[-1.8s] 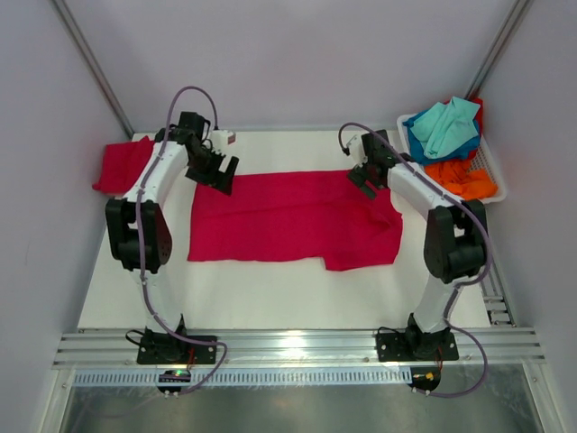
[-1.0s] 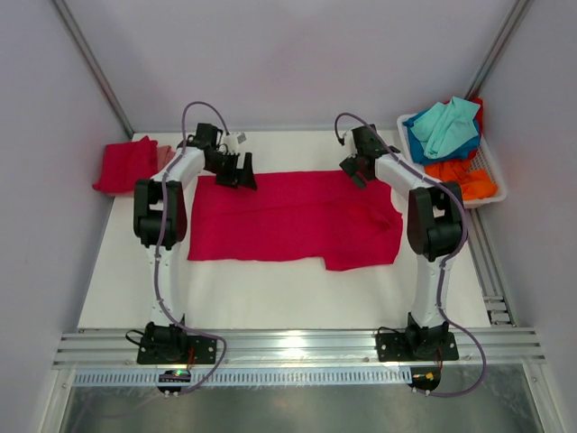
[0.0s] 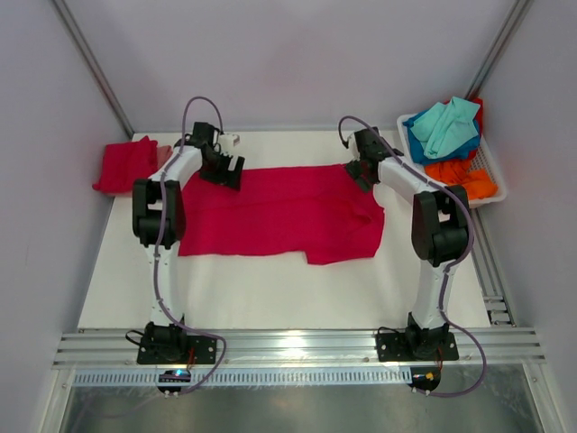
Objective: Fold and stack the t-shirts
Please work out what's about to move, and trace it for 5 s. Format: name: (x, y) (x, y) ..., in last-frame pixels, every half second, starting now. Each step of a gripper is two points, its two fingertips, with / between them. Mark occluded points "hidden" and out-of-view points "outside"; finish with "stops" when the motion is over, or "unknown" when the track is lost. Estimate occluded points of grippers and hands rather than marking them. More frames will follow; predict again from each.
robot's left gripper: (218, 183)/(239, 190) (211, 184)/(233, 191) (211, 185)/(232, 191) (210, 186)/(232, 192) (210, 186)/(232, 192) (210, 187)/(231, 193) (209, 188)/(231, 195) (208, 189)/(232, 199) (200, 211)/(225, 225) (158, 218)/(188, 220) (146, 251)/(172, 247)
robot's right gripper: (372, 185)/(394, 167) (377, 209)/(398, 190) (374, 197)/(398, 178) (367, 222)/(389, 204) (365, 232)/(386, 214) (375, 245)/(396, 227) (380, 244)/(402, 226) (353, 201)/(375, 185) (363, 242)/(381, 221) (382, 250)/(406, 232) (372, 264)/(391, 246)

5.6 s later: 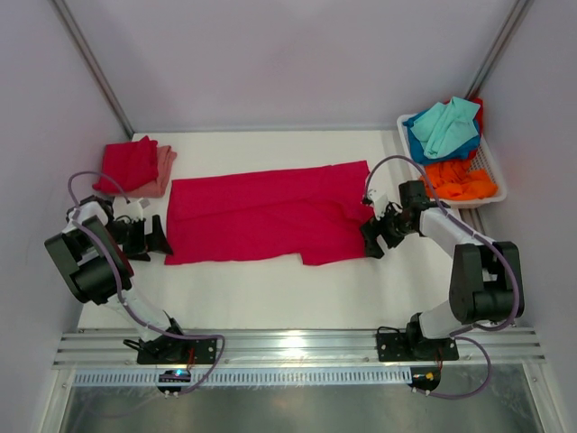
crimson t-shirt: (272, 215) (272, 215) (272, 215) (272, 215) (273, 215) (274, 215) (275, 210) (277, 202) (277, 195) stops
robot's left gripper: (151, 259)/(173, 253) (152, 259)/(173, 254) (155, 258)/(174, 252) (165, 255)/(181, 249) (180, 254)/(193, 251) (186, 248)/(186, 248) (182, 227)/(182, 227) (180, 205)/(180, 205) (179, 194)/(179, 194) (178, 178)/(181, 177) (182, 176)/(185, 176)
robot's right gripper: (365, 254)/(382, 238) (364, 253)/(380, 238) (360, 250)/(375, 237) (357, 248)/(371, 236) (360, 247)/(367, 241) (364, 245)/(364, 245) (364, 217)/(364, 217) (358, 197)/(358, 197) (358, 176)/(358, 176) (356, 170)/(356, 170) (360, 163)/(360, 163)

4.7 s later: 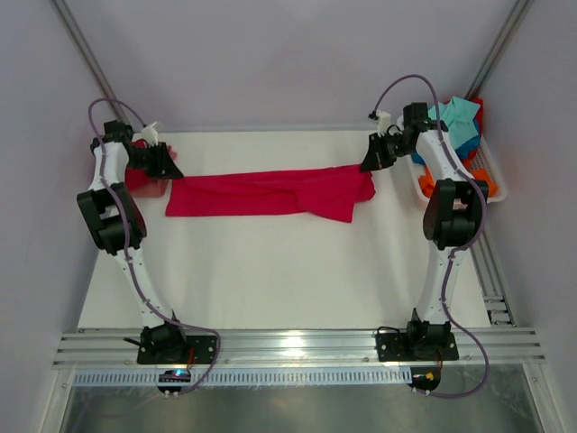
robot's left gripper: (181, 177)/(184, 176) (187, 179)/(191, 179) (215, 196)/(218, 197) (220, 204)/(223, 205) stops
robot's right gripper: (359, 170)/(359, 170) (359, 164)/(359, 164) (354, 175)/(372, 169) (363, 196)/(380, 183) (360, 216)/(374, 206) (348, 222)/(361, 213) (337, 224)/(351, 213) (343, 222)/(359, 209) (343, 225)/(358, 212) (341, 224)/(357, 211) (346, 215)/(348, 214)

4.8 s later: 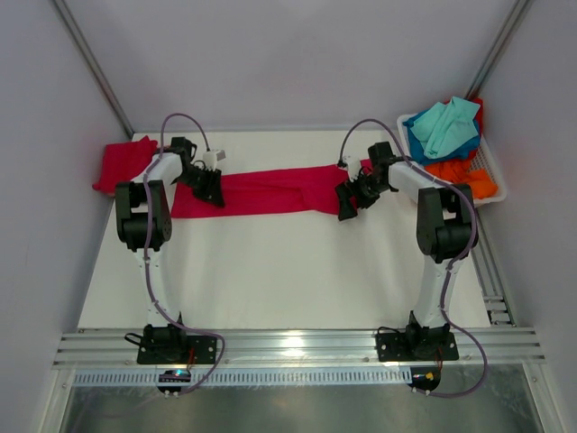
crimson t-shirt: (279, 191) (279, 191) (279, 189) (281, 189) (282, 190) (282, 190) (280, 190) (278, 188) (281, 198) (284, 205) (285, 207)
robot's left gripper: (222, 205)/(225, 206) (222, 205)/(225, 206) (223, 206)/(226, 206) (225, 207)/(228, 208) (225, 208)/(228, 209) (225, 209)/(228, 209) (223, 208)/(226, 209) (213, 208)/(217, 208) (209, 214)/(214, 215) (205, 226)/(210, 228) (209, 201)/(213, 202)
robot's right gripper: (340, 219)/(355, 207) (346, 216)/(346, 216) (339, 166)/(339, 166) (342, 161)/(342, 161) (339, 139)/(358, 135) (340, 169)/(362, 159) (352, 187)/(375, 175) (364, 188)/(389, 178) (378, 203)/(404, 192) (383, 200)/(410, 189) (356, 184)/(381, 172)

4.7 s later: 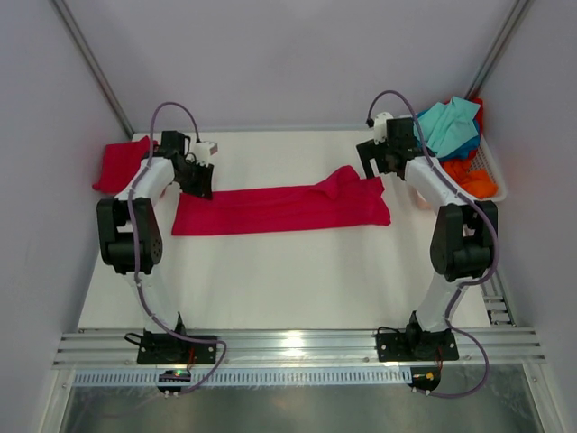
robot's left gripper: (207, 197)/(212, 199) (206, 206)/(211, 208) (198, 201)/(203, 202) (185, 199)/(191, 201) (176, 200)/(181, 202) (181, 198)/(185, 199) (189, 175)/(194, 177) (202, 199)/(206, 200) (199, 209)/(203, 211) (196, 208)/(200, 209) (201, 217)/(203, 219)
robot's right gripper: (368, 171)/(395, 160) (353, 207)/(376, 194) (361, 216)/(385, 203) (366, 214)/(391, 201) (371, 212)/(396, 200) (376, 211)/(402, 200) (369, 204)/(394, 191) (366, 222)/(389, 209) (369, 219)/(394, 207) (370, 210)/(395, 199) (367, 195)/(392, 184)

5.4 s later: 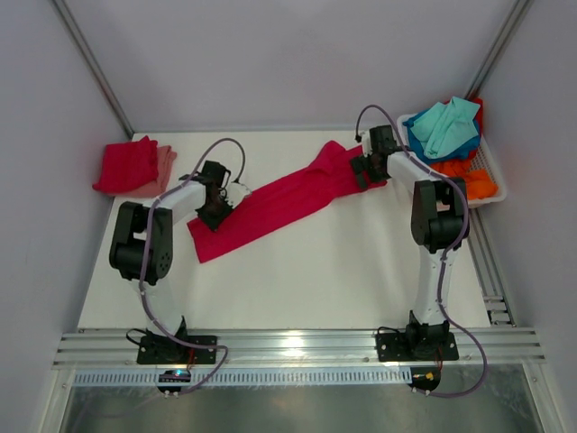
crimson t-shirt: (286, 199) (290, 205) (293, 211) (294, 216) (294, 217) (294, 217) (294, 217) (297, 223) (310, 234) (314, 239) (313, 240)
robot's left gripper: (214, 229)/(216, 231) (239, 249)/(240, 251) (243, 276)/(244, 279) (256, 292)/(256, 294) (266, 280)/(267, 282) (270, 273)/(270, 275) (267, 273)/(267, 275) (276, 282)/(276, 284) (304, 301)/(304, 303) (328, 304)/(328, 305) (347, 296)/(347, 298)
robot's right gripper: (364, 186)/(389, 176) (359, 183)/(383, 171) (359, 173)/(383, 161) (358, 171)/(382, 159) (357, 169)/(381, 157) (358, 169)/(381, 156) (358, 169)/(381, 157) (358, 167)/(382, 155) (356, 168)/(379, 155) (348, 167)/(370, 153) (342, 168)/(364, 153)

